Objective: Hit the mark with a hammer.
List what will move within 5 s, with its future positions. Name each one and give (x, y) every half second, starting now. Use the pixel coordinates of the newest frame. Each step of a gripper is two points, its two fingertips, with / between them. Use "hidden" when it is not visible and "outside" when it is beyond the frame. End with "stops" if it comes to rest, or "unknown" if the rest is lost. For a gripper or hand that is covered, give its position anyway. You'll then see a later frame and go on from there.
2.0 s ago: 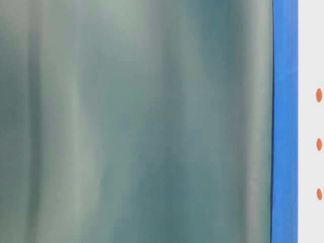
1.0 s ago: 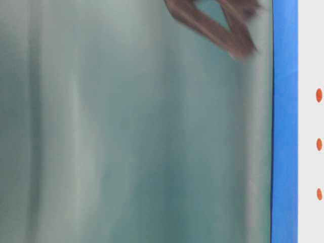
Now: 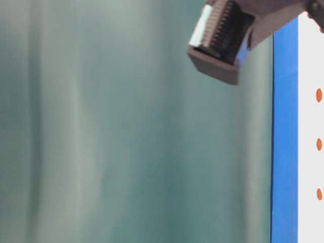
wooden mallet: hidden hidden (321, 177) (289, 172) (237, 164) (181, 159) (162, 163) (154, 165) stops
robot's left gripper: outside outside outside outside outside outside outside outside outside outside (121, 222)/(79, 242)
robot's right gripper: outside outside outside (271, 98)/(271, 100) (227, 117)/(225, 116) (182, 134)/(177, 135) (156, 141)/(147, 142) stops

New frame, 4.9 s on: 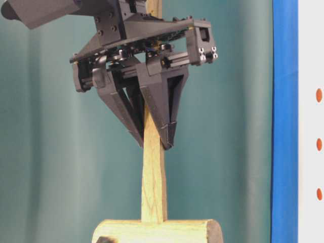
wooden mallet: (154, 166) (159, 164) (161, 164) (179, 169) (209, 178) (217, 178) (215, 175) (216, 173) (216, 172) (213, 151) (207, 119)
robot's left gripper: (118, 228)/outside (122, 213)/(84, 229) (119, 216)/(95, 224) (126, 217)/(104, 224) (154, 220)/(149, 228) (149, 220)/(149, 231) (142, 219)/(141, 231) (143, 215)/(143, 228) (144, 213)/(143, 226) (133, 211)/(128, 235) outside
robot's right gripper: (158, 141)/(149, 142) (161, 140)/(152, 141) (162, 140)/(154, 140) (174, 139)/(141, 139) (196, 116)/(165, 126) (198, 122)/(175, 126) (242, 143)/(214, 140) (233, 143)/(230, 143) (234, 143)/(231, 143) (232, 134)/(230, 134) (216, 70)/(214, 70)

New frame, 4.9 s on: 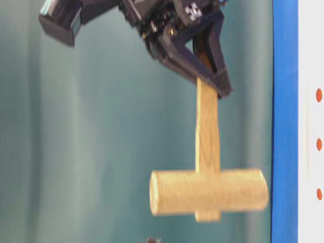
wooden mallet: (208, 127) (206, 98) (207, 114) (208, 132) (224, 148) (267, 147) (231, 124) (241, 104) (248, 86) (196, 58) (241, 52)
robot's left gripper: (129, 241)/outside outside outside stops
robot's right gripper: (216, 90)/(214, 90) (214, 50)/(213, 50) (209, 57)/(208, 56) (215, 88)/(214, 88) (221, 116)/(220, 115) (302, 107)/(299, 106) (214, 81)/(213, 80) (237, 62)/(236, 62) (271, 58)/(270, 57) (205, 7)/(205, 8) outside

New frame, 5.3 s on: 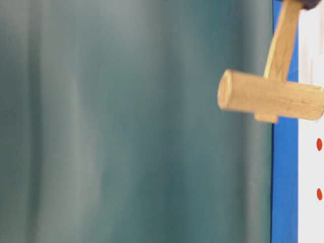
wooden mallet: (281, 51) (219, 57) (221, 109) (224, 162) (224, 163) (224, 164) (225, 164) (225, 165) (230, 171) (232, 178) (232, 181)
robot's left gripper: outside outside outside outside outside (171, 202)/(175, 214) (184, 203)/(187, 209) (183, 203)/(186, 209) (193, 207)/(190, 210) (206, 221)/(181, 212) (209, 225)/(182, 215)
robot's right gripper: (301, 2)/(299, 2) (232, 10)/(231, 11) (236, 68)/(236, 68) (233, 130)/(232, 129) (233, 131)/(232, 129) (233, 131)/(232, 130) (233, 131)/(232, 130) (236, 130)/(235, 129) (238, 138)/(223, 127) (233, 138)/(205, 133) (257, 138)/(221, 137)

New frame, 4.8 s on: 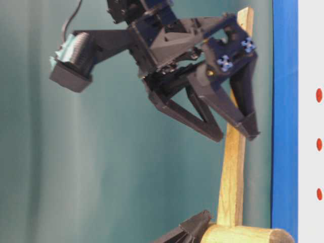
wooden mallet: (232, 181) (231, 182) (232, 182) (236, 149) (239, 115) (236, 94) (243, 94) (287, 89) (323, 131) hidden hidden
robot's left gripper: (208, 224)/(182, 214) (207, 226)/(179, 218) (206, 225)/(177, 217) (209, 226)/(156, 213) outside outside outside outside outside outside outside
robot's right gripper: (246, 138)/(212, 135) (246, 141)/(238, 141) (249, 140)/(243, 140) (245, 135)/(240, 135) (237, 70)/(233, 71) (234, 51)/(231, 53) (242, 44)/(240, 45) (289, 12)/(285, 15) outside outside outside

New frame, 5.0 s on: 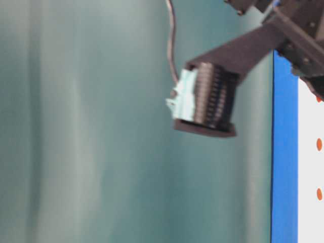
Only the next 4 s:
robot's right gripper: outside outside outside (273, 116)/(256, 104) (228, 100)/(222, 88) (192, 53)/(194, 48) outside outside outside

